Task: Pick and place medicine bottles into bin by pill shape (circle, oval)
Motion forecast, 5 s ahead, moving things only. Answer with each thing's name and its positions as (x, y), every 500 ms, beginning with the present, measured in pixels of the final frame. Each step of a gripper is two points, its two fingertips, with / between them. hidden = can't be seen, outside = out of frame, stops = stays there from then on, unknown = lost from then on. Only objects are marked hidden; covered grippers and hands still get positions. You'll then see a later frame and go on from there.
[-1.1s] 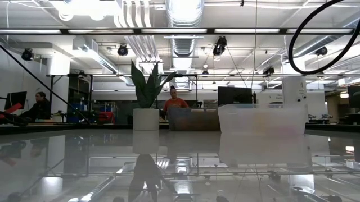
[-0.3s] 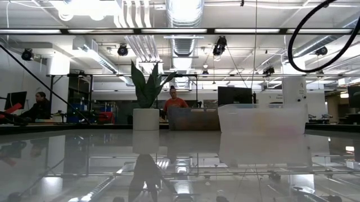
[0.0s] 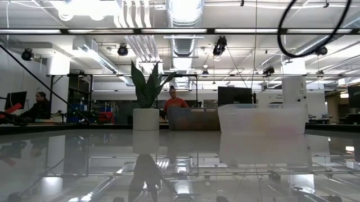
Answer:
pink medicine bottle: hidden (305, 37) (258, 47) (242, 66) (240, 89) (237, 108) (235, 114) (236, 120) stops
robot's left gripper: outside outside (167, 2)/(168, 1) outside outside outside outside outside (127, 5)/(126, 3) (104, 15)/(102, 13) (93, 29)/(92, 28)
robot's right gripper: outside (337, 25)/(341, 31) (250, 39)/(254, 43) (240, 60)/(244, 62) (238, 86)/(241, 87) (234, 104)/(236, 104) (227, 105)/(230, 105) (225, 101)/(228, 102) (206, 50)/(207, 53) (233, 29)/(230, 32) (268, 21)/(263, 23)

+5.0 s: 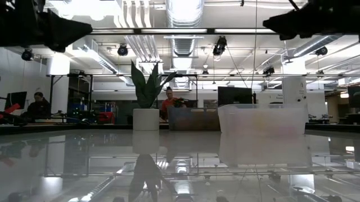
robot's left gripper: (93, 29)/(92, 28) (91, 29)/(90, 28) (93, 37)/(93, 36) (95, 43)/(95, 43) (96, 48)/(95, 47) (97, 51)/(96, 51) stops
robot's right gripper: (268, 21)/(263, 23) (292, 12)/(285, 16) (292, 16)/(284, 24) stops

